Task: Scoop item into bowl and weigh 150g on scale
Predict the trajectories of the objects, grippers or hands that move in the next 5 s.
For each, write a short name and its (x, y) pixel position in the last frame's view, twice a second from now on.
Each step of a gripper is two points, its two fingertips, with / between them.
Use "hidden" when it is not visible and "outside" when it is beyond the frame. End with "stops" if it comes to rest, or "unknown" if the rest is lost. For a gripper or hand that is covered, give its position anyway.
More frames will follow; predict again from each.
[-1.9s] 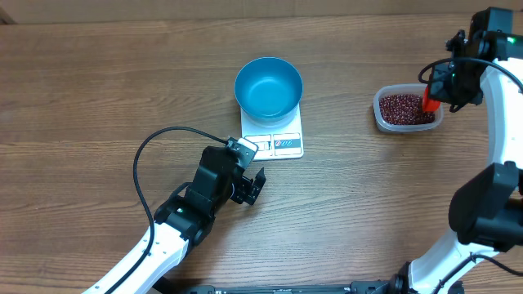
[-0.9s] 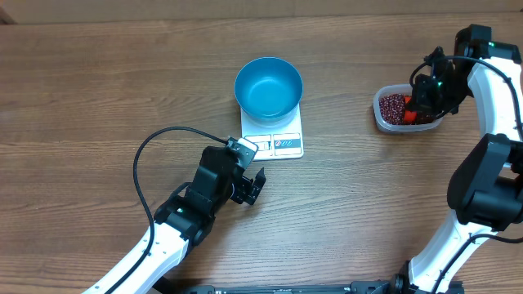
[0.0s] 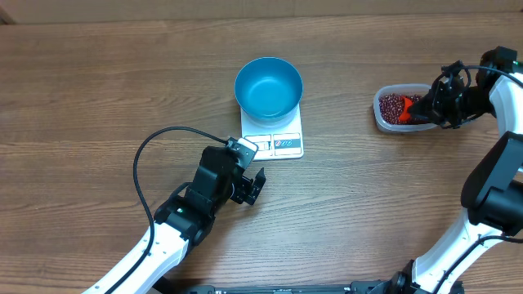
red measuring scoop: (407, 109) (407, 110) (414, 112) (418, 108) (415, 102) (409, 96) (355, 89) (330, 85) (305, 81) (290, 77) (316, 70)
robot's right gripper: (408, 112)/(408, 112) (415, 114)/(415, 114) (425, 116)/(425, 116) (435, 114)/(435, 114) (431, 108)/(431, 108) (426, 104)/(426, 104) (374, 95)/(374, 95) (323, 82)/(323, 82) (299, 79)/(299, 79) (290, 83)/(290, 83) (285, 83)/(285, 83)

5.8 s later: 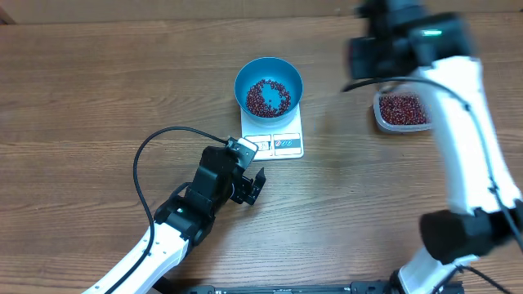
red measuring scoop: (356, 59) (383, 79) (410, 100) (422, 112) (413, 111) (404, 110) (405, 112) (412, 111) (414, 104) (395, 93) (356, 87)
robot's right gripper: (366, 65)/(366, 65) (434, 91)/(434, 91) (429, 107)/(429, 107) (420, 112)/(420, 112) (400, 116)/(400, 116) (400, 115)/(400, 116) (410, 114)/(410, 114) (421, 115)/(422, 115) (430, 113)/(430, 113) (418, 103)/(418, 103) (365, 90)/(365, 90)

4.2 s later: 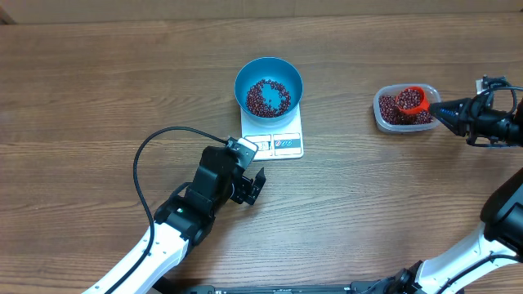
red measuring scoop: (413, 100) (382, 87) (339, 86) (295, 85) (281, 83) hidden hidden (379, 59) (424, 97) (414, 103) (403, 108)
robot's right gripper: (429, 109)/(429, 109) (398, 97)/(398, 97) (340, 86)/(340, 86) (293, 90)/(293, 90) (288, 87)/(288, 87) (280, 84)/(280, 84) (288, 82)/(288, 81) (385, 69)/(385, 69) (427, 100)/(427, 100) (412, 113)/(412, 113) (397, 113)/(397, 113)

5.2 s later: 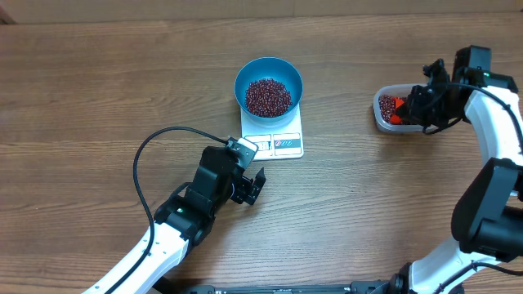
red measuring scoop: (399, 110) (399, 110) (401, 110) (409, 109) (394, 100) (379, 90) (364, 81) (312, 79) (280, 74) (279, 68) hidden
robot's right gripper: (398, 113)/(398, 113) (402, 115)/(402, 115) (405, 113)/(405, 113) (421, 115)/(421, 115) (434, 112)/(434, 112) (434, 99)/(434, 99) (377, 92)/(377, 92) (317, 84)/(317, 84) (289, 76)/(289, 76) (286, 76)/(286, 76) (285, 75)/(285, 75)

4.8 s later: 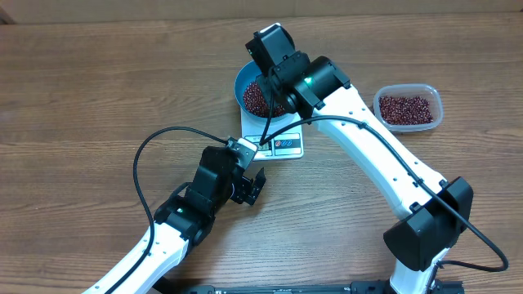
red measuring scoop: hidden (284, 64) (397, 56) (423, 91) (418, 110) (411, 110) (405, 111) (402, 111) (411, 107) (418, 101) (400, 95)
robot's right gripper: (284, 76)/(284, 76) (292, 74)/(292, 74) (404, 65)/(404, 65) (425, 99)/(425, 99) (421, 114)/(421, 114) (408, 115)/(408, 115) (395, 116)/(395, 116) (407, 117)/(407, 117) (425, 112)/(425, 112) (433, 112)/(433, 112) (416, 107)/(416, 107)

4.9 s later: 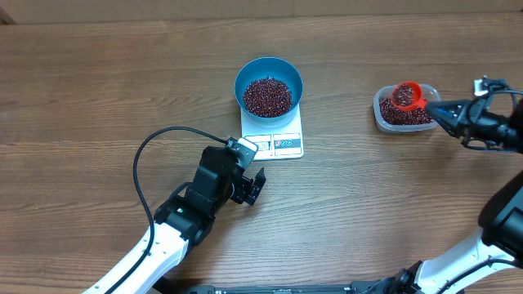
red measuring scoop: (409, 96) (364, 89) (318, 82) (282, 76) hidden (279, 67) (347, 55) (413, 70) (422, 90) (416, 97) (406, 103)
robot's right gripper: (425, 108)/(425, 108) (366, 92)/(366, 92) (305, 83)/(305, 83) (291, 80)/(291, 80) (290, 82)/(290, 82) (286, 82)/(286, 82) (351, 60)/(351, 60) (427, 76)/(427, 76) (429, 97)/(429, 97) (421, 102)/(421, 102) (413, 107)/(413, 107)

